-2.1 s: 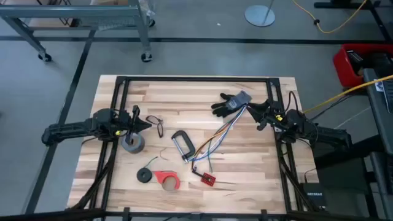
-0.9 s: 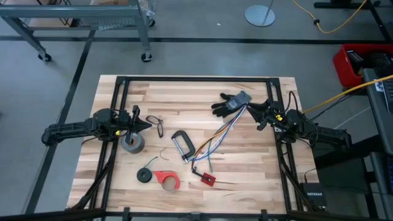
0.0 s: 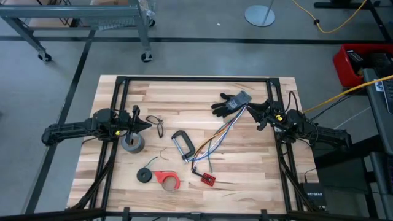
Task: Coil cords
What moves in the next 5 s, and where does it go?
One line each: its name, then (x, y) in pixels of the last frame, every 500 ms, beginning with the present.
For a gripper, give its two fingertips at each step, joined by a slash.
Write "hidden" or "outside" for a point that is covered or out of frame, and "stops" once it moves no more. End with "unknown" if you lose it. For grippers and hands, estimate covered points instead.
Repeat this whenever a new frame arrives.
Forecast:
robot's left gripper: (152, 126)/(152, 126) (152, 126)/(152, 126) (147, 117)/(147, 117) (143, 116)/(143, 116) (154, 119)/(154, 120) (157, 118)/(157, 119) (159, 121)/(158, 126) (155, 137)/(154, 141) (145, 160)/(146, 162) (136, 167)/(138, 168) (135, 165)/(138, 167)

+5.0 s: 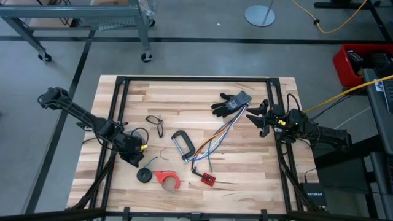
gray duct tape roll: (133, 142) (133, 142) (133, 142) (136, 137) (136, 129) (133, 118) stops
robot's left gripper: (135, 165)/(138, 167) (135, 168)/(140, 169) (139, 171)/(143, 172) (142, 161)/(146, 162) (145, 143)/(149, 144) (143, 128)/(147, 129) (155, 145)/(157, 146) (140, 169)/(143, 171) (135, 168)/(139, 170) (140, 173)/(144, 175) (142, 176)/(146, 177)

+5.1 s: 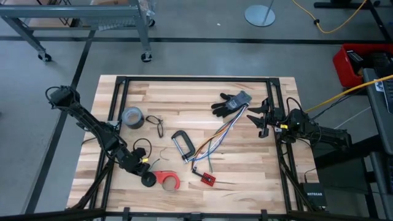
black spool of green wire: (149, 179) (149, 179) (149, 180) (150, 169) (157, 153) (169, 142) (181, 132) (186, 132) (190, 133) (190, 128) (190, 122)
robot's left gripper: (142, 176)/(146, 177) (146, 178)/(150, 180) (147, 180)/(148, 180) (153, 170)/(154, 170) (155, 150)/(156, 151) (168, 137)/(168, 137) (179, 132)/(179, 133) (187, 133)/(187, 134) (188, 134)/(188, 135) (188, 123)/(189, 124) (188, 122)/(189, 123)
robot's right gripper: (247, 116)/(248, 109) (247, 116)/(248, 110) (247, 116)/(248, 109) (247, 116)/(248, 110) (246, 118)/(246, 112) (241, 117)/(241, 111) (236, 115)/(236, 109) (215, 109)/(216, 103) (198, 121)/(198, 115) (196, 124)/(196, 118) (194, 123)/(195, 118)

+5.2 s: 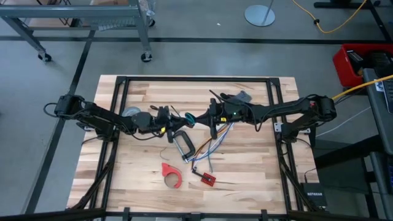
black spool of green wire: (190, 120) (190, 118) (192, 113) (195, 110) (197, 104) (198, 104) (198, 104) (200, 100) (200, 100) (199, 98) (197, 95)
robot's left gripper: (188, 121)/(189, 123) (188, 119)/(189, 122) (181, 110)/(181, 115) (178, 113)/(179, 119) (177, 111)/(178, 117) (177, 110)/(178, 116) (179, 107)/(181, 112) (182, 104)/(183, 109) (185, 98)/(187, 103) (185, 98)/(185, 100) (189, 108)/(189, 108)
robot's right gripper: (194, 120)/(194, 119) (195, 117)/(195, 117) (198, 110)/(198, 110) (200, 108)/(200, 108) (205, 102)/(205, 102) (204, 102)/(204, 102) (204, 103)/(204, 103) (206, 99)/(206, 99) (206, 99)/(206, 99) (206, 99)/(206, 99) (207, 93)/(207, 93)

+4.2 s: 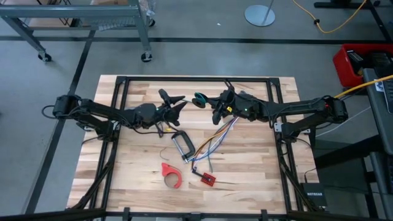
black spool of green wire: (200, 100) (198, 97) (197, 93) (196, 92) (200, 88) (208, 82) (210, 95) (200, 100) (208, 78) (211, 92) (210, 103)
robot's left gripper: (185, 97)/(187, 101) (185, 100)/(185, 100) (192, 114)/(192, 114) (190, 103)/(190, 103) (174, 97)/(174, 97) (190, 123)/(190, 123) (175, 98)/(175, 98) (160, 98)/(160, 98) (177, 122)/(177, 122) (179, 109)/(179, 109) (155, 88)/(155, 88)
robot's right gripper: (206, 99)/(206, 99) (206, 98)/(206, 98) (204, 91)/(204, 91) (202, 92)/(202, 92) (207, 86)/(207, 86) (214, 82)/(214, 82) (218, 97)/(218, 97) (203, 99)/(203, 99) (215, 77)/(215, 77) (218, 90)/(218, 90) (215, 105)/(215, 105)

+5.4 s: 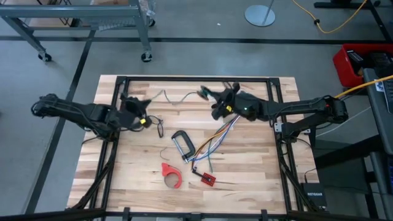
black spool of green wire: (204, 93) (217, 79) (210, 90) (204, 102) (198, 114) (200, 91) (214, 89) (218, 97) (220, 107) (221, 110) (220, 110)
robot's left gripper: (151, 101)/(151, 101) (175, 129)/(175, 129) (167, 118)/(167, 118) (146, 91)/(146, 91) (148, 104)/(148, 104) (164, 119)/(164, 119) (173, 125)/(173, 125) (157, 107)/(157, 107) (139, 86)/(139, 86) (127, 79)/(127, 79) (129, 81)/(136, 84)
robot's right gripper: (210, 92)/(210, 92) (223, 79)/(223, 79) (232, 87)/(232, 87) (224, 111)/(224, 111) (203, 110)/(203, 110) (208, 85)/(208, 85) (221, 85)/(221, 85) (228, 98)/(228, 98) (233, 110)/(233, 110) (238, 111)/(238, 111) (232, 108)/(232, 108)

